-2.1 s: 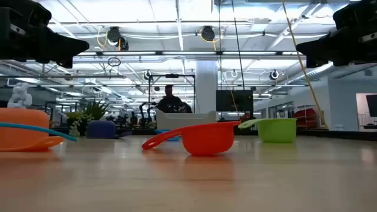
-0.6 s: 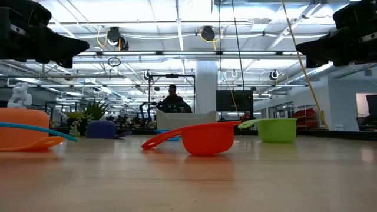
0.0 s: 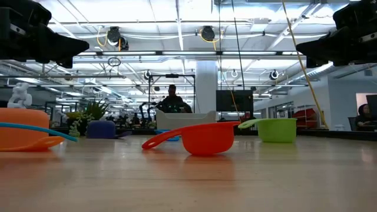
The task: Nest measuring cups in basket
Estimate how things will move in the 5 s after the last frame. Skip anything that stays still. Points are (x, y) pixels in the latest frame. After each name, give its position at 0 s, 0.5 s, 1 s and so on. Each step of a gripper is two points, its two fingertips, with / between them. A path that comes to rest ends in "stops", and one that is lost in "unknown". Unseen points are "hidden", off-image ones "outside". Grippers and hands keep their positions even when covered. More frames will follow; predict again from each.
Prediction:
robot's left gripper: (89, 46)/(87, 45) (89, 46)/(87, 45) (89, 46)/(87, 45) (89, 46)/(88, 45) (89, 46)/(87, 45) (89, 46)/(87, 45) (89, 35)/(87, 33) (90, 15)/(89, 13) outside outside (37, 63)/(41, 55)
robot's right gripper: (299, 57)/(299, 57) (290, 61)/(290, 61) (287, 47)/(287, 47) outside outside outside outside outside outside outside outside

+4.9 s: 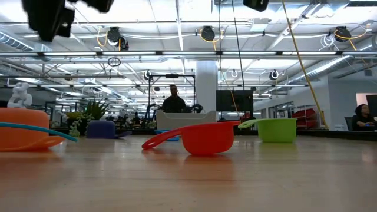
orange measuring cup: (24, 130) (24, 130) (24, 130) (24, 130) (24, 130) (24, 130) (25, 127) (27, 124) (67, 94) (134, 46) (194, 29)
robot's left gripper: (50, 44)/(50, 36) (53, 83)/(79, 77) (45, 112)/(70, 116) (53, 125)/(63, 128) (45, 128)/(67, 137) (53, 139)/(68, 145) (44, 145)/(57, 151) (41, 137)/(42, 138) (74, 71)/(75, 71) (131, 8)/(131, 7) outside
robot's right gripper: outside outside outside outside outside outside outside outside outside (271, 1)/(271, 1) (263, 5)/(263, 6)

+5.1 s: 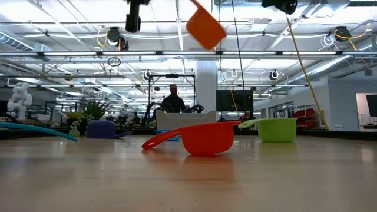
orange measuring cup: (205, 27) (203, 59) (200, 90) (198, 117) (195, 123) (193, 127) stops
green measuring cup: (273, 130) (273, 130) (273, 130) (273, 130) (273, 130) (273, 130) (273, 130) (274, 130) (275, 122) (262, 91) (230, 63)
robot's left gripper: outside (164, 38)/(164, 37) (171, 62)/(172, 61) (177, 92)/(177, 91) (161, 126)/(170, 109) (158, 122)/(171, 97) (148, 95)/(162, 72) (154, 74)/(169, 53) (154, 70)/(170, 49) (148, 77)/(164, 58) (143, 80)/(161, 60)
robot's right gripper: (264, 3)/(264, 5) outside outside/(269, 0) (273, 1)/(272, 3) (276, 5)/(275, 7) (300, 54)/(295, 59) (308, 89)/(294, 92) (301, 118)/(288, 118) (296, 125)/(295, 125) (284, 88)/(284, 88) (242, 56)/(242, 56)

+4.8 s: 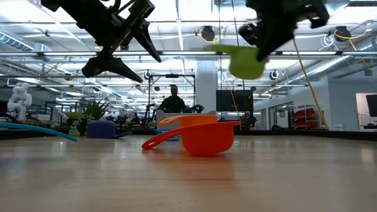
orange measuring cup: (193, 127) (193, 127) (193, 127) (193, 127) (196, 127) (199, 127) stops
green measuring cup: (243, 61) (209, 67) (192, 92) (190, 100) (194, 106) (198, 114) (201, 120) (203, 124) stops
robot's left gripper: (144, 81)/(161, 62) (132, 69)/(149, 49) (118, 63)/(134, 43) (117, 62)/(133, 43) (117, 62)/(133, 43) (117, 62)/(133, 43) (118, 62)/(133, 42) (123, 60)/(138, 41) (111, 51)/(125, 24) (92, 63)/(108, 39) (103, 72)/(114, 55)
robot's right gripper: (260, 60)/(260, 60) (228, 68)/(228, 68) (212, 97)/(211, 97) (211, 102)/(210, 102) (217, 108)/(216, 107) (222, 113)/(218, 112) (222, 96)/(210, 93) (214, 65)/(211, 71) (232, 67)/(232, 73) (242, 49)/(242, 57) (260, 57)/(261, 65)

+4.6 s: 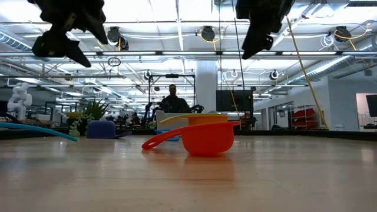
robot's left gripper: (91, 67)/(107, 45) (106, 73)/(116, 59) (105, 88)/(114, 76) (119, 86)/(123, 81) (137, 77)/(138, 81) (126, 59)/(129, 65) (122, 84)/(121, 97) (119, 104)/(119, 123) (127, 110)/(131, 125) (128, 124)/(131, 138) (127, 126)/(131, 140)
robot's right gripper: (245, 49)/(246, 58) (261, 55)/(264, 64) (271, 62)/(271, 70) (257, 56)/(259, 65) (233, 18)/(234, 28) outside outside/(219, 4) (220, 20)/(220, 32) (222, 41)/(221, 44) (220, 47)/(219, 46) (219, 47)/(218, 47)

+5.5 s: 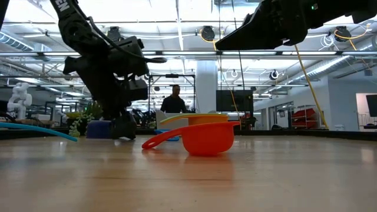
purple measuring cup: (104, 130) (104, 130) (102, 126) (108, 119) (131, 71) (157, 24) (176, 19) (196, 1) hidden (208, 0) (203, 9)
robot's left gripper: (126, 131)/(129, 143) (121, 136)/(122, 144) (120, 140)/(120, 141) (135, 109)/(136, 109) (150, 40)/(151, 40) outside outside outside outside outside outside
robot's right gripper: (219, 47)/(218, 47) (219, 47)/(218, 47) (219, 47)/(219, 47) (220, 49)/(219, 49) (222, 57)/(223, 58) (219, 52)/(221, 51) (232, 58)/(233, 52) (234, 42)/(237, 36) (240, 8)/outside outside (213, 18)/(215, 3)

